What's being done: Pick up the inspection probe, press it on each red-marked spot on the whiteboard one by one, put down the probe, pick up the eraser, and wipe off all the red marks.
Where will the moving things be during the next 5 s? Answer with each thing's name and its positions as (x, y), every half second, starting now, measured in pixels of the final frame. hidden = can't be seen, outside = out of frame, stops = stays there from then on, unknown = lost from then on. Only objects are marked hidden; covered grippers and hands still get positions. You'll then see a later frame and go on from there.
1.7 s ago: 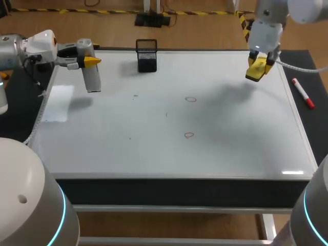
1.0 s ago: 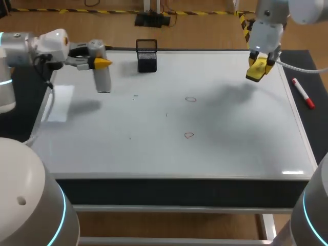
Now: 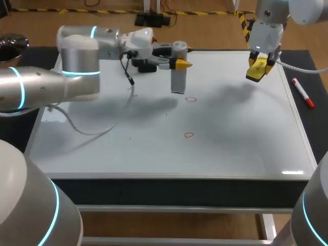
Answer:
gray inspection probe: (179, 67) (189, 70) (190, 75) (190, 76) (186, 72) (167, 68) (128, 68) (103, 72) (99, 73) (95, 73) (95, 73)
yellow whiteboard eraser: (257, 69) (257, 69) (257, 69) (257, 69) (257, 69) (257, 69) (257, 69) (252, 72) (238, 78) (223, 85) (202, 92)
robot's left gripper: (188, 56) (198, 58) (200, 64) (199, 65) (198, 64) (178, 54) (134, 55) (102, 60) stops
robot's right gripper: (260, 69) (260, 69) (260, 69) (260, 69) (260, 69) (260, 69) (260, 69) (260, 69) (258, 69) (222, 86) (195, 92)

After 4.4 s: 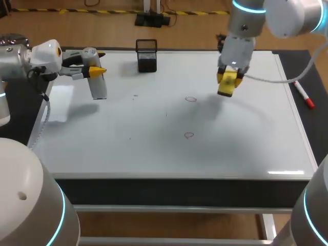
yellow whiteboard eraser: (228, 84) (206, 90) (185, 97) (188, 99) (193, 100) (206, 98) (199, 91) (182, 96) (184, 98) (197, 97) (212, 94)
robot's right gripper: (229, 83) (199, 92) (185, 96) (184, 98) (194, 99) (210, 98) (200, 86) (180, 94) (183, 97) (198, 95) (214, 92)

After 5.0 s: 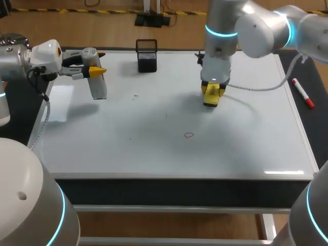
gray inspection probe: (95, 73) (95, 73) (102, 77) (110, 82) (119, 87) (149, 98) (181, 109) (191, 110) (191, 111) (191, 111) (173, 99)
yellow whiteboard eraser: (212, 94) (240, 79) (252, 75) (261, 74) (269, 74) stops
robot's left gripper: (101, 61) (101, 61) (101, 61) (101, 61) (119, 69) (158, 90) (192, 98) (202, 100) (201, 101) (202, 102) (190, 91)
robot's right gripper: (214, 92) (240, 76) (267, 73) (271, 74) stops

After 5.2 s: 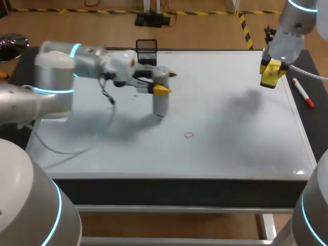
gray inspection probe: (161, 91) (115, 75) (91, 76) stops
yellow whiteboard eraser: (271, 74) (271, 74) (271, 74) (271, 74) (240, 100) (207, 125) (187, 131) (187, 134) (192, 135) (207, 131) (222, 111)
robot's left gripper: (171, 81) (123, 64) (98, 63) stops
robot's right gripper: (271, 74) (271, 74) (271, 74) (271, 74) (241, 100) (207, 122) (186, 129) (181, 133) (191, 132) (208, 129) (222, 110)

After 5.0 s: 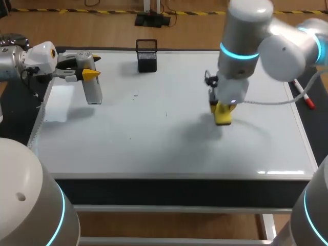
yellow whiteboard eraser: (222, 111) (237, 97) (233, 84) (220, 71) (209, 64) (205, 61) (203, 63) (206, 65) stops
robot's right gripper: (222, 110) (237, 95) (236, 89) (220, 67) (209, 63) (205, 60) (204, 62) (206, 64) (210, 60) (225, 46) (240, 27)

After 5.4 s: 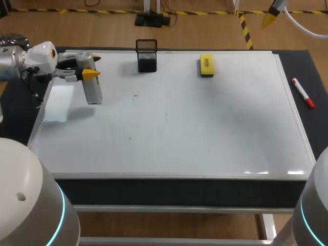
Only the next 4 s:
gray inspection probe: (90, 77) (91, 70) (100, 43) (119, 21) (136, 15) (143, 20) (145, 28) (146, 37) (147, 42)
robot's left gripper: (96, 64) (95, 63) (103, 29) (128, 3) (145, 1) (151, 7) (152, 15) (153, 25) (154, 29)

